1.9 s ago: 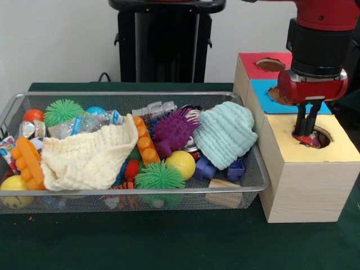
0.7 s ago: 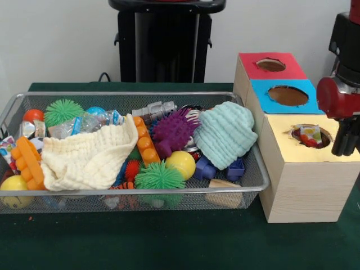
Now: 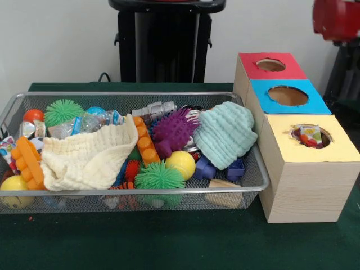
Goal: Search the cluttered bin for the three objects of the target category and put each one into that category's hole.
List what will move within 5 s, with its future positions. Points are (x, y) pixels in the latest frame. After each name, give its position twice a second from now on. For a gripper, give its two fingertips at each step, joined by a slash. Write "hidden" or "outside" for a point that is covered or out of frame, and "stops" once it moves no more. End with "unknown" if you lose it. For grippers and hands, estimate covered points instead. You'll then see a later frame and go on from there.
gripper: (341, 100)/(341, 100) (229, 65)/(229, 65) (114, 87)/(114, 87) (107, 121)/(107, 121) (114, 176)/(114, 176) (84, 207)/(84, 207) (60, 143)/(60, 143) (22, 61)/(22, 61) outside outside outside

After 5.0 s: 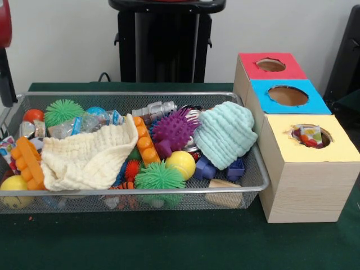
gripper: outside (10, 135)/outside (12, 152)/outside (9, 153)/outside (4, 144)/outside outside outside (8, 147)/outside (14, 149)/outside (10, 150)/outside (5, 151)/outside

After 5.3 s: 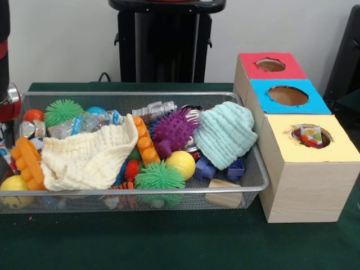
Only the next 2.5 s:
gripper: (1, 150)/outside (2, 147)/outside (29, 145)/(7, 153) (45, 145)/(24, 154) (38, 144)/(17, 152) (38, 144)/(16, 152)

